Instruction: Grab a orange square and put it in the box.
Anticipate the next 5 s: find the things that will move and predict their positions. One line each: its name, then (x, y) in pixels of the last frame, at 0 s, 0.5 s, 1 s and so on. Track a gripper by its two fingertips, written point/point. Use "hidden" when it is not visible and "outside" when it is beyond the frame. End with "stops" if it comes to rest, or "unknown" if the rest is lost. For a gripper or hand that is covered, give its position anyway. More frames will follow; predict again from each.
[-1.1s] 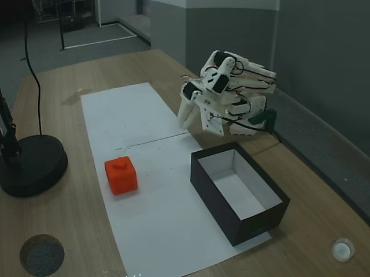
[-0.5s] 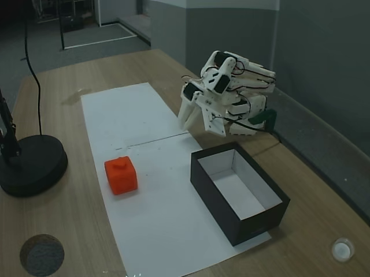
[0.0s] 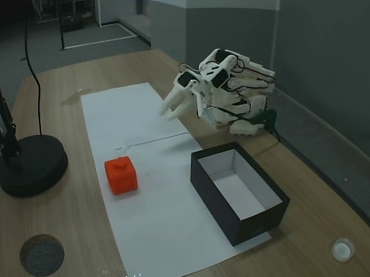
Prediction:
orange cube: (121, 175) (121, 175) (121, 175) (121, 175) (121, 175) (128, 161) (142, 147) (185, 133) (228, 120) (243, 128) (240, 151)
white robot gripper: (161, 114)/(168, 119) (161, 83)/(175, 99) (136, 129)/(158, 125) (111, 153)/(144, 143) (103, 170)/(139, 158) (114, 161)/(141, 151) (133, 151)/(150, 143) (181, 138)/(191, 129) (229, 124)/(231, 116) (247, 133)/(245, 123) (243, 157)/(242, 145)

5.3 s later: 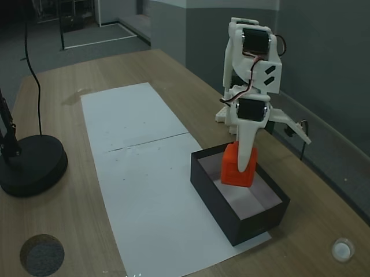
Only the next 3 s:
orange cube: (239, 164) (238, 177) (238, 190) stops
white robot gripper: (241, 171)/(240, 159) (194, 93)/(195, 89) (147, 15)/(150, 18) (189, 9)/(190, 13) (195, 21)/(195, 25) (182, 58)/(182, 62) (172, 103)/(173, 105)

